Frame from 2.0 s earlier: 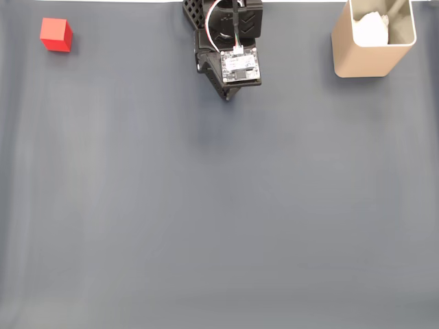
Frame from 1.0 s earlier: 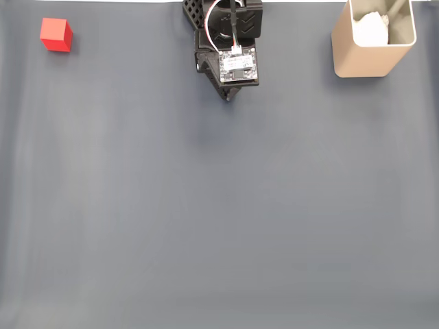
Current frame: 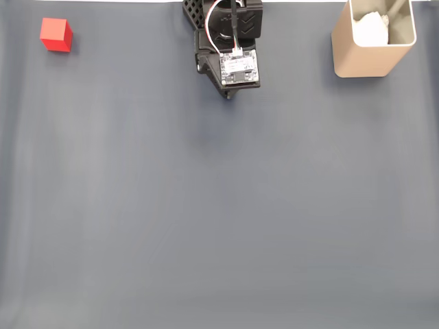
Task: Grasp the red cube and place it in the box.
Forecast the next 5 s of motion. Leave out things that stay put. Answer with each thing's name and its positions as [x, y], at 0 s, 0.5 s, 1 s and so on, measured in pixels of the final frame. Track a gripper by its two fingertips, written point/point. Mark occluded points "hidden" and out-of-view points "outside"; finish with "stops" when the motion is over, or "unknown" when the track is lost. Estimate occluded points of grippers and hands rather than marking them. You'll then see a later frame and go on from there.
black gripper: [226, 97]/[229, 99] [222, 119]/[227, 120] [224, 131]/[230, 131] [180, 117]/[186, 120] [125, 99]/[130, 103] [77, 79]/[80, 85] [60, 53]/[60, 59] [50, 35]/[48, 41] [50, 28]/[46, 36] [49, 17]/[41, 34] [46, 5]/[33, 32]

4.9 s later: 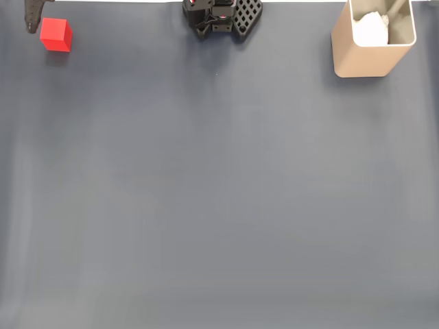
red cube: [56, 35] [56, 35] [56, 35] [56, 35] [56, 35] [56, 35] [57, 36] [57, 39] [58, 41] [59, 43] [61, 46]
black gripper: [45, 5]/[32, 32] [50, 2]/[36, 33] [54, 0]/[39, 40] [56, 3]/[40, 48] [57, 8]/[40, 53] [60, 14]/[43, 57] [63, 21]/[48, 62] [64, 30]/[50, 69] [64, 34]/[51, 69] [62, 35]/[50, 65] [61, 36]/[50, 61]

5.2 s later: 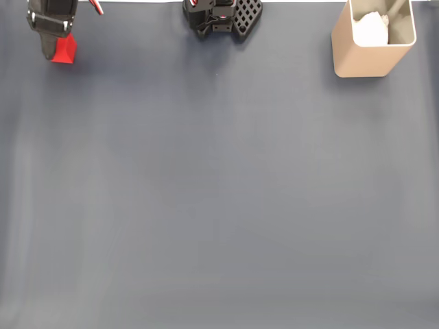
red cube: [61, 47] [67, 70] [72, 93] [78, 116] [164, 134] [238, 125] [299, 114] [348, 90] [381, 62] [391, 37] [400, 12]
black gripper: [60, 37]/[49, 59] [61, 59]/[61, 84] [61, 81]/[73, 109] [62, 103]/[85, 134] [146, 130]/[185, 146] [220, 130]/[259, 132] [284, 124]/[320, 114] [340, 102]/[368, 81] [381, 74]/[396, 48] [394, 47]/[402, 23] [406, 22]/[407, 0]

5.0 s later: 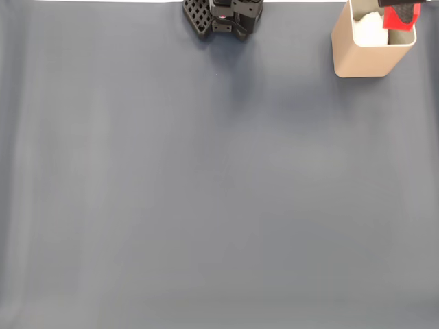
red cube: [401, 12] [394, 10] [398, 10] [400, 10] [386, 22] [370, 35] [366, 38] stops
black gripper: [407, 23]/[407, 0] [400, 20]/[400, 0] [404, 20]/[405, 0] [407, 20]/[407, 0] [409, 20]/[408, 0] [410, 20]/[409, 0] [410, 21]/[409, 0] [406, 35]/[410, 5] [379, 76]/[384, 53] [344, 127]/[349, 117] [286, 160]/[291, 158]

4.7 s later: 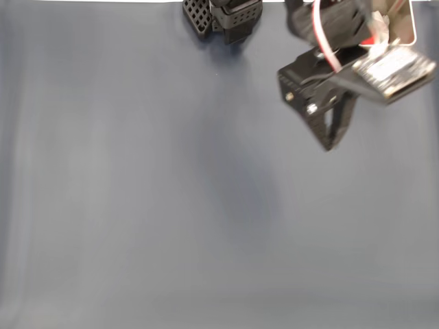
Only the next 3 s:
black gripper: [327, 150]/[332, 147] [250, 169]/[255, 169] [219, 156]/[225, 158] [215, 137]/[222, 138] [215, 131]/[220, 133] [216, 123]/[220, 124] [220, 106]/[223, 107]

